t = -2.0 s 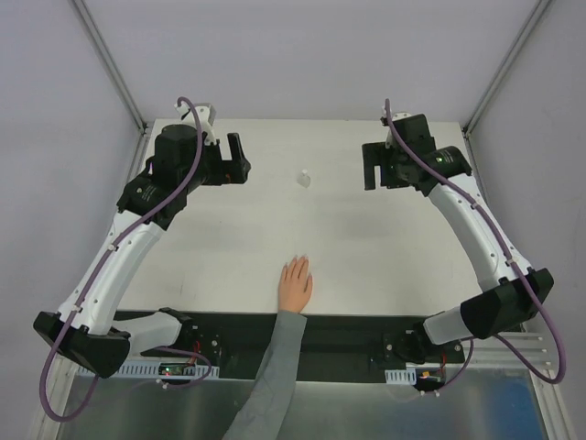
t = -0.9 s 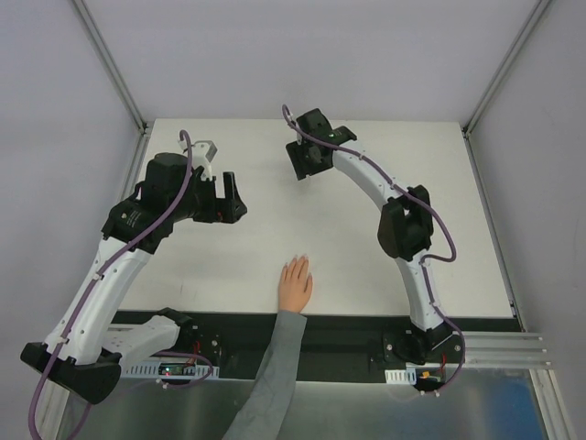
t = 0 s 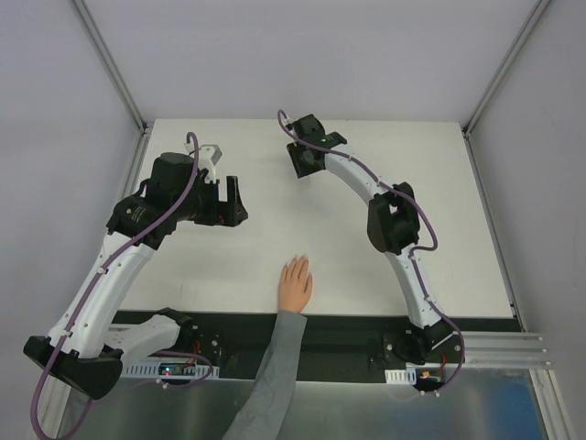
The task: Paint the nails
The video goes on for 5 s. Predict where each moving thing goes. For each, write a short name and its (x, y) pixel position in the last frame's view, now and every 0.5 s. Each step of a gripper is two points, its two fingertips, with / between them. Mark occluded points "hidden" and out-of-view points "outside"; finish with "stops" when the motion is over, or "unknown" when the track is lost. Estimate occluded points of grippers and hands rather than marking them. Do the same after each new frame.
clear nail polish bottle: (303, 181) (303, 181) (306, 179) (314, 182) (306, 207) (301, 200) (300, 201) (301, 201) (295, 180) (296, 173) (298, 178)
white nail polish brush cap: hidden hidden hidden (319, 172) (314, 195) (310, 188) (309, 188) (309, 188) (301, 168) (300, 162) (302, 166)
robot's left gripper: (217, 212)/(247, 215) (217, 212)/(247, 216) (218, 213)/(246, 216) (257, 184)/(277, 193) (285, 180)/(292, 191) (299, 197)/(301, 204) (306, 200)/(307, 203) (307, 200)/(308, 203) (297, 178)/(300, 182) (299, 174)/(303, 178) (300, 175)/(304, 179)
robot's right gripper: (301, 174)/(310, 171) (303, 174)/(306, 172) (305, 169)/(309, 168) (318, 175)/(322, 174) (313, 201)/(315, 201) (308, 189)/(310, 188) (306, 189)/(309, 188) (306, 189)/(308, 188) (306, 168)/(324, 169) (298, 160)/(307, 162) (300, 163)/(303, 164)

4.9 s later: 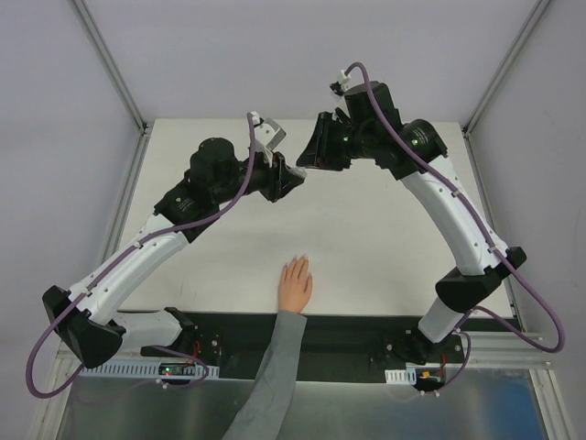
clear nail polish bottle: (298, 175) (300, 204) (299, 201) (296, 187) (294, 182) (294, 184) (293, 202) (289, 186) (292, 177) (296, 188) (299, 196)
white nail polish brush cap: (301, 163) (304, 191) (304, 187) (300, 175) (298, 170) (298, 173) (298, 188) (294, 172) hidden hidden hidden
robot's left gripper: (300, 174)/(305, 179) (306, 207)/(308, 211) (305, 203)/(308, 208) (300, 184)/(305, 188) (298, 179)/(303, 184) (300, 180)/(304, 184) (299, 206)/(301, 211) (292, 187)/(296, 192) (296, 175)/(301, 180) (299, 184)/(303, 189) (303, 203)/(304, 209)
robot's right gripper: (299, 163)/(305, 164) (303, 197)/(304, 196) (302, 192)/(312, 184) (302, 162)/(322, 161) (298, 170)/(314, 169) (299, 170)/(302, 170) (299, 195)/(299, 194) (303, 169)/(319, 163) (291, 159)/(305, 158) (291, 172)/(294, 171) (293, 192)/(294, 190)

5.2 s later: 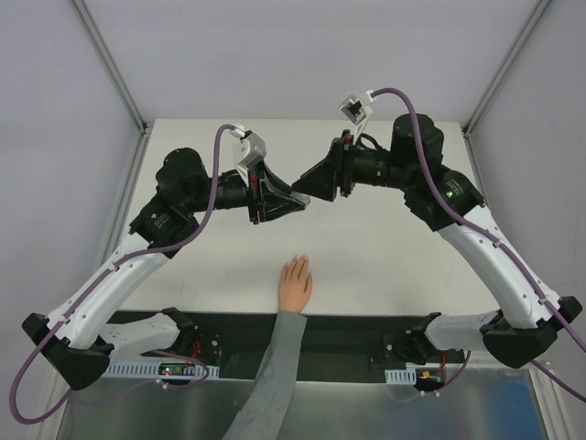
clear nail polish bottle: (300, 199) (299, 178) (295, 171) (299, 187) (294, 184) (284, 162) (283, 161) (285, 167) (289, 189) (287, 181) (288, 164)
white nail polish brush cap: hidden (304, 168) hidden hidden (299, 168) (289, 148) hidden hidden (296, 170) (292, 165) (292, 152)
robot's left gripper: (304, 197)/(306, 203) (302, 172)/(305, 178) (299, 167)/(303, 172) (305, 187)/(306, 192) (299, 179)/(301, 185) (286, 157)/(290, 162) (286, 157)/(291, 163) (289, 162)/(293, 168) (296, 183)/(295, 187) (292, 178)/(293, 184) (291, 162)/(295, 166)
robot's right gripper: (293, 185)/(301, 177) (305, 155)/(322, 152) (292, 158)/(300, 157) (295, 174)/(296, 172) (295, 170)/(306, 159) (293, 144)/(314, 144) (283, 151)/(298, 150) (289, 151)/(294, 151) (290, 172)/(290, 170) (292, 175)/(309, 167) (290, 148)/(312, 148)

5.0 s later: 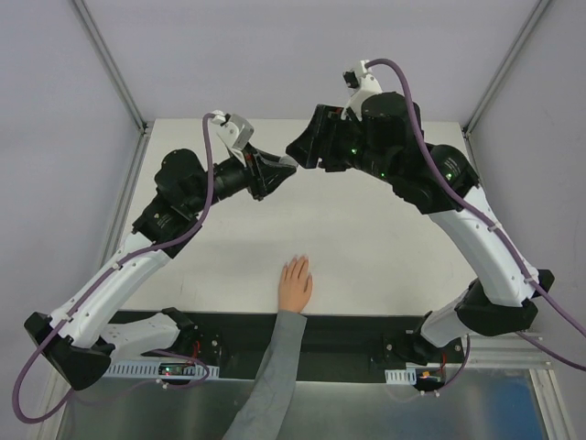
clear nail polish bottle: (288, 164) (288, 168) (290, 172) (295, 189) (294, 191) (299, 178) (303, 177) (300, 192) (291, 188) (286, 177) (293, 186)
white nail polish brush cap: (292, 152) hidden hidden (299, 171) (299, 178) hidden hidden hidden hidden (292, 162) hidden
robot's left gripper: (291, 162)/(296, 166) (292, 164)/(297, 169) (293, 167)/(298, 172) (301, 190)/(303, 196) (298, 186)/(300, 192) (302, 172)/(305, 178) (307, 175)/(311, 181) (306, 197)/(306, 202) (295, 184)/(298, 190) (293, 173)/(298, 179) (300, 184)/(304, 190)
robot's right gripper: (289, 148)/(311, 148) (288, 156)/(301, 156) (291, 157)/(294, 157) (294, 180)/(294, 178) (302, 171)/(316, 161) (299, 153)/(318, 151) (305, 163)/(307, 163) (296, 185)/(296, 183) (289, 176)/(306, 166) (287, 167)/(305, 164) (292, 177)/(300, 175)

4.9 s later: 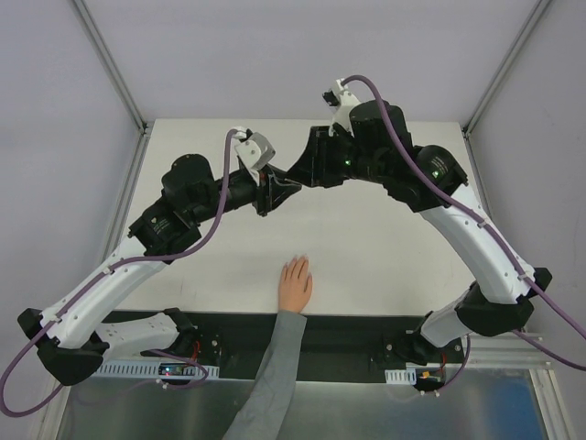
clear nail polish bottle: (292, 182) (302, 207) (292, 184) (287, 171) (288, 173) (294, 190) (289, 188) (280, 173) (282, 174) (284, 187) (273, 178)
white nail polish brush cap: hidden hidden hidden hidden (294, 159) (301, 173) hidden hidden hidden (293, 171) (282, 163)
robot's left gripper: (298, 179)/(302, 185) (307, 207)/(308, 214) (295, 178)/(299, 184) (291, 169)/(296, 174) (293, 173)/(297, 178) (299, 196)/(300, 203) (289, 181)/(292, 187) (281, 168)/(286, 173) (285, 172)/(289, 177) (290, 182)/(290, 188) (275, 173)/(277, 178)
robot's right gripper: (291, 173)/(300, 171) (291, 194)/(292, 192) (287, 169)/(308, 163) (290, 163)/(305, 161) (295, 163)/(296, 163) (296, 186)/(296, 185) (285, 162)/(299, 156) (280, 156)/(293, 155) (284, 160)/(286, 159) (290, 174)/(290, 172) (287, 175)/(298, 164)

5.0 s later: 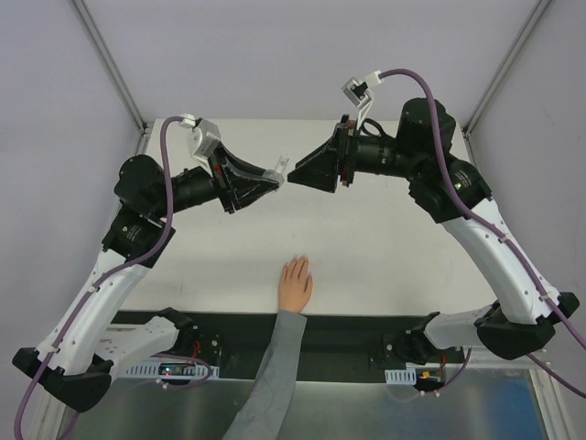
clear nail polish bottle: (273, 179) (273, 172) (275, 172) (277, 175) (276, 190) (278, 194) (281, 194) (281, 194) (283, 195) (278, 193) (266, 188)
white nail polish brush cap: (282, 163) (281, 160) (283, 158) hidden (286, 177) (289, 177) (292, 177) (293, 178) (301, 180) (303, 179) (307, 174)
robot's left gripper: (276, 174)/(278, 180) (276, 170)/(281, 176) (278, 169)/(282, 175) (280, 171)/(284, 176) (282, 190)/(285, 197) (284, 191)/(287, 198) (285, 191)/(288, 198) (286, 191)/(288, 198) (285, 192)/(288, 199) (285, 193)/(287, 199) (259, 182)/(264, 187)
robot's right gripper: (288, 176)/(296, 166) (280, 159)/(305, 155) (283, 162)/(297, 160) (279, 163)/(282, 163) (279, 182)/(280, 181) (281, 184)/(287, 174) (287, 180)/(291, 174) (287, 181)/(288, 179) (300, 177)/(301, 176) (300, 176)/(301, 174) (308, 182)/(310, 181)

